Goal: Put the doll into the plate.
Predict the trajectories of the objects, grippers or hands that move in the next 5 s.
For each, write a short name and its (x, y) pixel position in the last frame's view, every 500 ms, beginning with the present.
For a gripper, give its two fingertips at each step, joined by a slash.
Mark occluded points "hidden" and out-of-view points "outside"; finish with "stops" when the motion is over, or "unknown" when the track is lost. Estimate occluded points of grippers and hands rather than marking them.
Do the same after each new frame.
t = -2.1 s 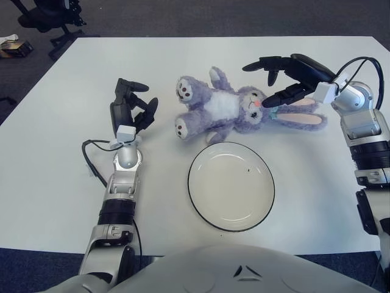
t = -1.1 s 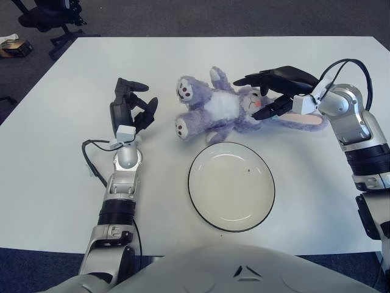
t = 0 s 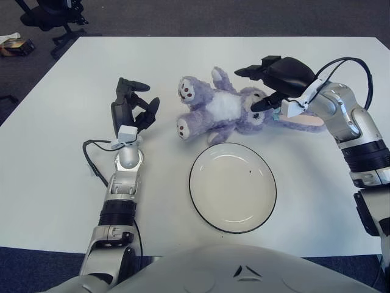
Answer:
right gripper: (252, 109)/(235, 73) (249, 104)/(236, 62) (248, 105)/(235, 63) (248, 108)/(234, 69) (247, 112)/(232, 73) (246, 110)/(233, 67) (245, 106)/(237, 70) (246, 101)/(244, 79) (245, 100)/(244, 79) (243, 102)/(239, 67) (243, 103)/(237, 57)

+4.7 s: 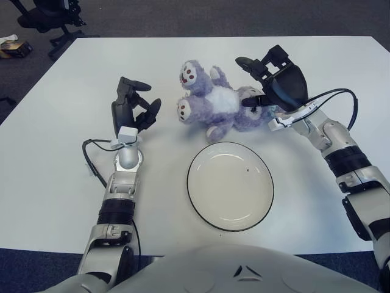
right gripper: (242, 103)/(236, 60) (244, 103)/(238, 55) (244, 102)/(238, 53) (245, 103)/(239, 53) (244, 102)/(243, 55) (246, 99)/(246, 63) (247, 97)/(249, 72) (248, 96)/(250, 76) (246, 99)/(245, 63) (245, 102)/(241, 50) (245, 103)/(240, 48)

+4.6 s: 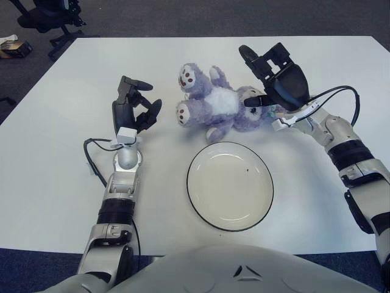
purple plush rabbit: (233, 105) (233, 106) (233, 107) (234, 108) (234, 108) (233, 108) (233, 106) (233, 103) (235, 101) (237, 100) (238, 99)
left gripper: (160, 100)/(152, 87) (161, 100)/(152, 87) (161, 100)/(153, 87) (161, 100)/(153, 87) (160, 100)/(152, 87) (160, 100)/(152, 87) (167, 109)/(154, 82) (178, 125)/(159, 73) (182, 130)/(160, 72) (183, 132)/(160, 72) (186, 135)/(163, 74)
right gripper: (244, 103)/(240, 48) (245, 103)/(240, 49) (245, 104)/(240, 50) (245, 111)/(235, 63) (247, 114)/(234, 74) (248, 113)/(234, 76) (248, 113)/(235, 77) (248, 114)/(236, 79) (248, 115)/(237, 81) (249, 117)/(238, 82) (249, 118)/(239, 83)

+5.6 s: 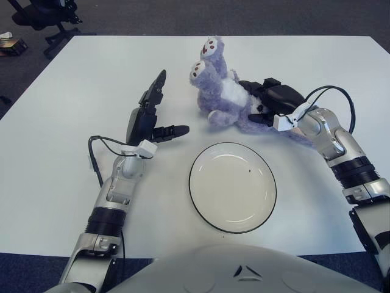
purple plush rabbit: (238, 99) (238, 100) (238, 101) (240, 101) (245, 101) (246, 102) (246, 102) (246, 101) (241, 101) (237, 99) (236, 95)
left gripper: (188, 129)/(165, 70) (184, 125)/(156, 67) (183, 125)/(155, 67) (183, 124)/(154, 65) (182, 124)/(153, 64) (181, 123)/(152, 64) (178, 122)/(150, 63) (175, 119)/(147, 61) (168, 113)/(142, 60) (163, 109)/(138, 60) (161, 107)/(137, 60)
right gripper: (249, 117)/(239, 82) (247, 118)/(238, 84) (248, 120)/(243, 91) (250, 121)/(248, 94) (254, 120)/(252, 95) (255, 118)/(252, 94) (257, 114)/(254, 91) (258, 111)/(255, 89) (256, 110)/(253, 86) (254, 109)/(253, 83) (255, 106)/(255, 79)

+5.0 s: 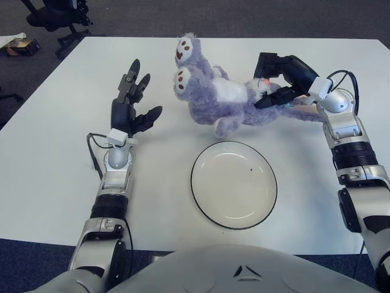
purple plush rabbit: (236, 95) (236, 94) (237, 92) (241, 105) (247, 121) (247, 116) (244, 113) stops
left gripper: (161, 107)/(137, 60) (160, 107)/(136, 60) (160, 106)/(136, 60) (159, 106)/(137, 60) (158, 105)/(137, 60) (157, 104)/(135, 61) (155, 103)/(135, 61) (162, 109)/(144, 64) (176, 121)/(161, 75) (183, 124)/(170, 84) (184, 120)/(172, 86)
right gripper: (255, 106)/(255, 79) (257, 104)/(256, 78) (260, 101)/(260, 74) (265, 102)/(265, 83) (271, 103)/(269, 96) (272, 109)/(271, 106) (280, 120)/(272, 114) (279, 121)/(274, 115) (276, 118)/(275, 114) (269, 114)/(274, 107) (259, 109)/(268, 95)

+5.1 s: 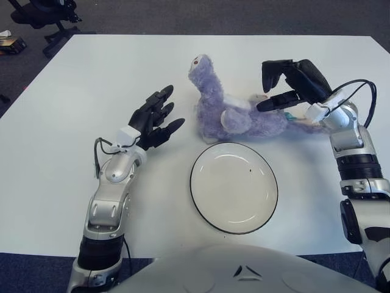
right gripper: (258, 107)/(266, 92) (259, 91)/(263, 68) (258, 97)/(254, 54) (260, 101)/(256, 51) (261, 99)/(257, 48) (261, 95)/(260, 45) (260, 95)/(260, 57) (259, 98)/(259, 48) (259, 98)/(261, 41) stops

